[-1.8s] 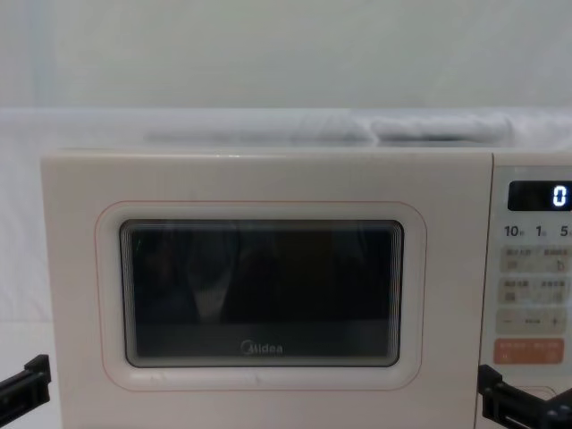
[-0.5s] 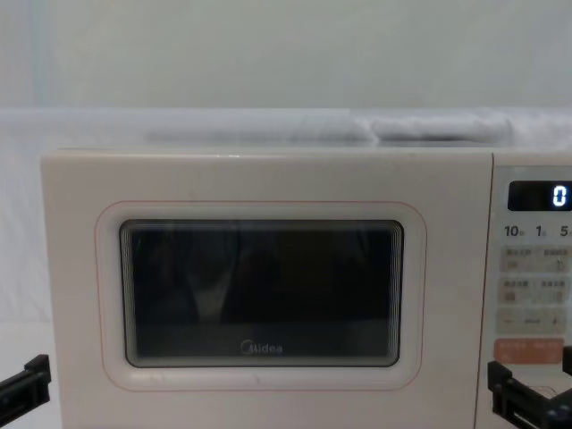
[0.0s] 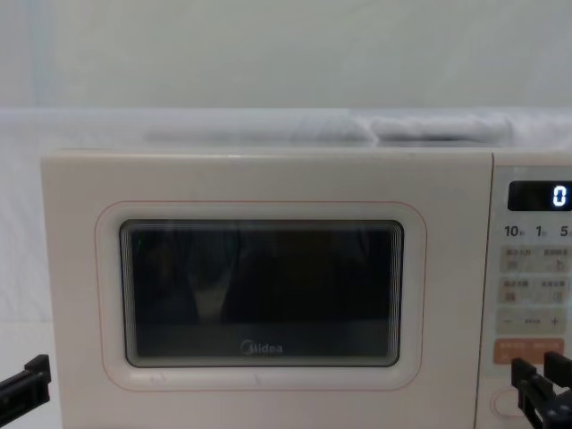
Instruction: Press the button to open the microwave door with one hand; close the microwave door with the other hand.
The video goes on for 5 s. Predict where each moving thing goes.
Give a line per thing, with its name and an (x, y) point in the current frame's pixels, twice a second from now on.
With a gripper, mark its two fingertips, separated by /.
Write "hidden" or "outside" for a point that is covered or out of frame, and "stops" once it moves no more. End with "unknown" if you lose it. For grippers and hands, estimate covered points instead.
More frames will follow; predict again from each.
right gripper: (518, 368)/(551, 361) (534, 367)/(546, 366) (534, 367)/(546, 366) (529, 372)/(541, 370) (523, 386)/(534, 384) (522, 398)/(532, 396) stops

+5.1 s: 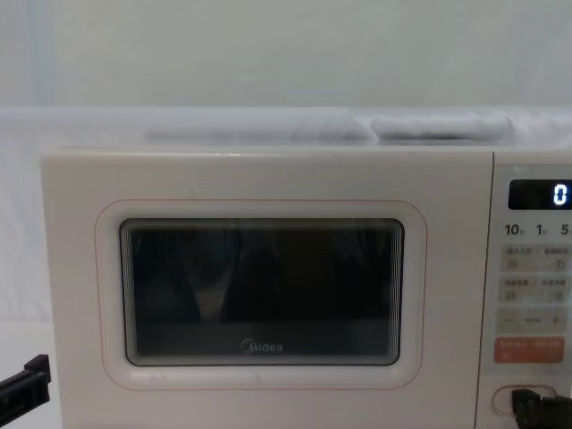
cream microwave door with dark window: (266, 290) (273, 295) (253, 302) (127, 298) (42, 292) stops
right gripper: (517, 399)/(528, 397) (511, 397)/(522, 395) (507, 396)/(519, 394) (514, 398)/(525, 397) (521, 402)/(532, 400) (524, 400)/(535, 398) (548, 370)/(558, 368) outside outside outside outside

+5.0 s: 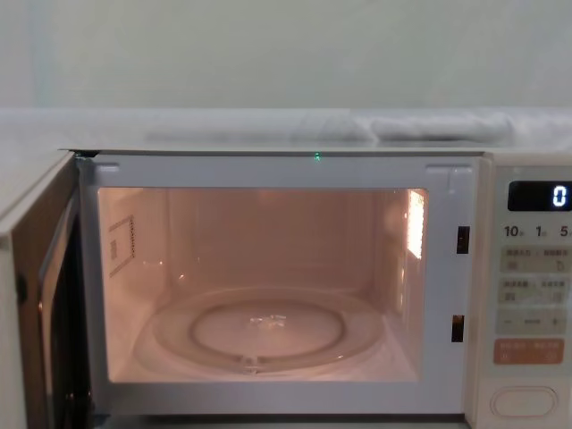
cream microwave door with dark window: (43, 291) (43, 291) (43, 291) (43, 291) (43, 291) (43, 291) (43, 291) (43, 291) (43, 291) (43, 291) (89, 294)

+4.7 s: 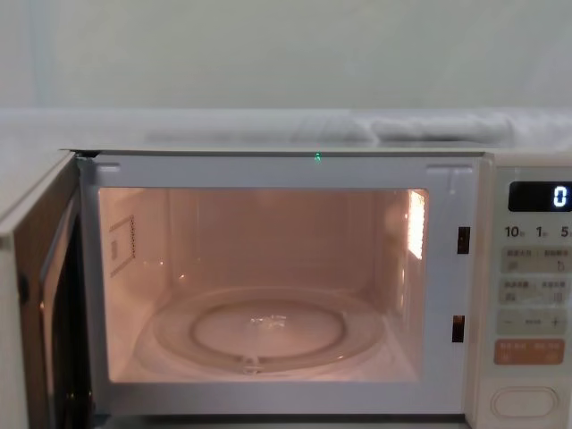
cream microwave door with dark window: (43, 291) (119, 296) (196, 301) (256, 302) (279, 297) (280, 295) (278, 293) (275, 292) (271, 291) (266, 291) (262, 290)
left gripper: outside outside outside (199, 229)/(189, 223) (271, 227)/(262, 222) (303, 212)/(294, 209) (323, 199)/(312, 197) (342, 193)/(330, 192) (349, 192)/(337, 191) (346, 194)/(334, 192) (343, 196)/(332, 194)

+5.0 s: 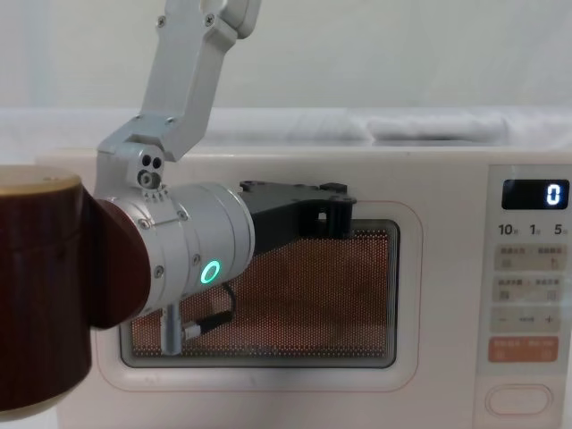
left gripper: (343, 196)/(332, 194) (357, 202)/(345, 200) (371, 208)/(359, 207) (317, 252)/(306, 248) (210, 321)/(196, 317) (111, 352)/(98, 349) (24, 367)/(16, 367) (2, 373)/(0, 373) (5, 373)/(0, 373) (12, 372)/(0, 372) (30, 369)/(0, 371)

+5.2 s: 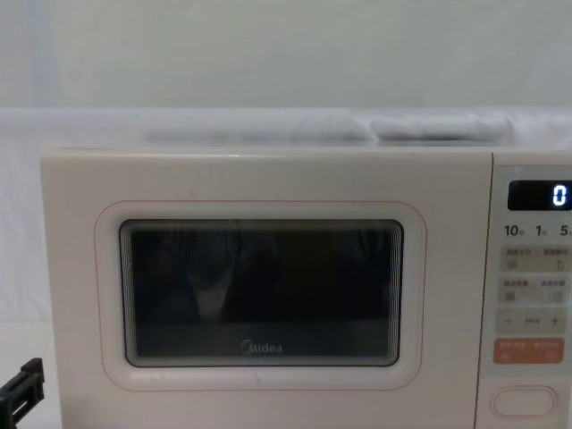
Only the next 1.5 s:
left gripper: (37, 368)/(0, 370) (43, 368)/(0, 371) (49, 368)/(0, 371) (54, 368)/(0, 372)

